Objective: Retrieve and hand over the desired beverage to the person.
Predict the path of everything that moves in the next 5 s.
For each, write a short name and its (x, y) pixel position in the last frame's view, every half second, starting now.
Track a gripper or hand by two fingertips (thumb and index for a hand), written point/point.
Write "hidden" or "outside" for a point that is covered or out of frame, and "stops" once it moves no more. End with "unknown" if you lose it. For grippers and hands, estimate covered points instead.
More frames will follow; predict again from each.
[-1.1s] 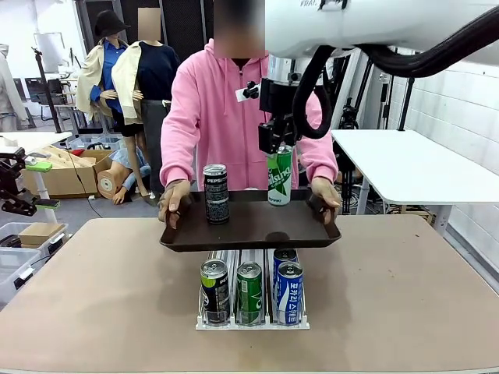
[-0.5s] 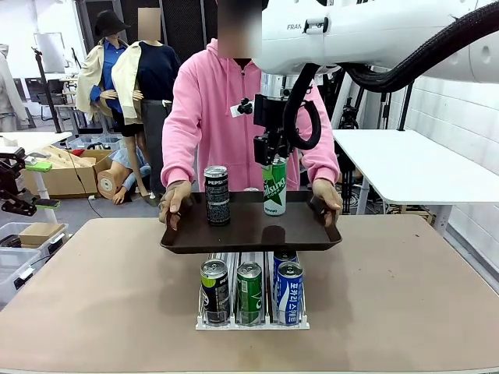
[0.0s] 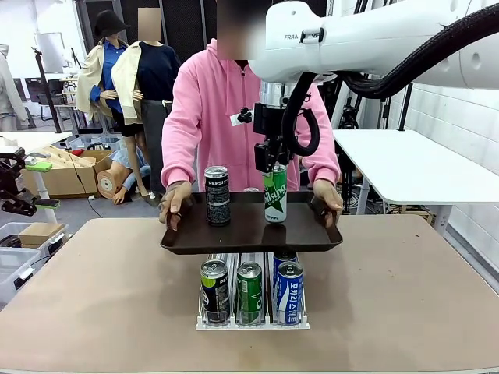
green Chilsung Cider can: (275, 193) (276, 196) (277, 203) (277, 199) (275, 197) (273, 196) (273, 196) (277, 181) (304, 143) (335, 128) (354, 128)
black Pepsi can: (218, 196) (218, 196) (219, 199) (219, 195) (217, 193) (216, 192) (216, 192) (220, 177) (254, 142) (303, 131) (336, 132)
dark brown serving tray: (252, 223) (252, 223) (253, 225) (253, 222) (250, 220) (249, 218) (249, 218) (253, 203) (283, 165) (325, 146) (349, 144)
hand on the left: (174, 212)/(175, 230) (175, 212)/(175, 230) (175, 213)/(177, 232) (175, 210)/(176, 228) (174, 208)/(175, 226) (172, 206)/(173, 224) (172, 206)/(173, 224) (179, 191)/(178, 209) (221, 152)/(216, 170) (286, 140)/(283, 157) (329, 140)/(328, 156)
hand on the right: (339, 210)/(328, 226) (340, 210)/(328, 226) (338, 213)/(327, 230) (340, 210)/(328, 227) (337, 207)/(327, 224) (335, 206)/(325, 222) (335, 206)/(325, 222) (337, 191)/(327, 207) (353, 150)/(346, 165) (361, 129)/(359, 141) outside
robot's right gripper: (281, 178)/(269, 184) (281, 181)/(269, 187) (286, 172)/(267, 181) (300, 148)/(279, 158) (309, 148)/(288, 157) (309, 147)/(288, 156) (309, 147)/(288, 156) (340, 137)/(315, 134) (389, 155)/(366, 140) (417, 189)/(403, 163) (433, 205)/(427, 175)

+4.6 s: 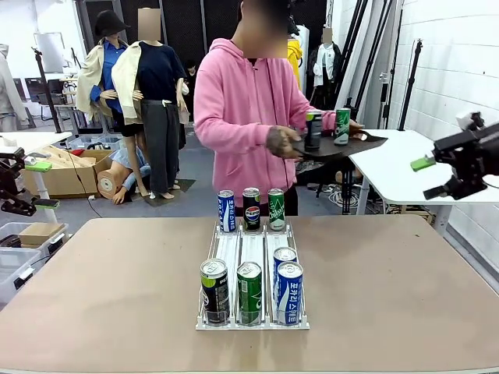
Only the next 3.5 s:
green Chilsung Cider can: (342, 126) (357, 128) (373, 130) (386, 132) (390, 135) (394, 138) stops
black Pepsi can: (313, 130) (342, 133) (370, 136) (393, 138) (397, 141) (401, 143) stops
dark brown serving tray: (333, 143) (353, 144) (374, 145) (391, 146) (394, 148) (398, 151) stops
hand on the left: (300, 139)/(298, 157) (336, 140)/(335, 156) (373, 141)/(373, 156) (393, 146)/(394, 159) (351, 166)/(350, 177) (309, 185)/(305, 195) (293, 198)/(286, 206) (307, 200)/(297, 207)
robot's right gripper: (423, 194)/(411, 167) (436, 205)/(430, 175) (438, 199)/(437, 169) stops

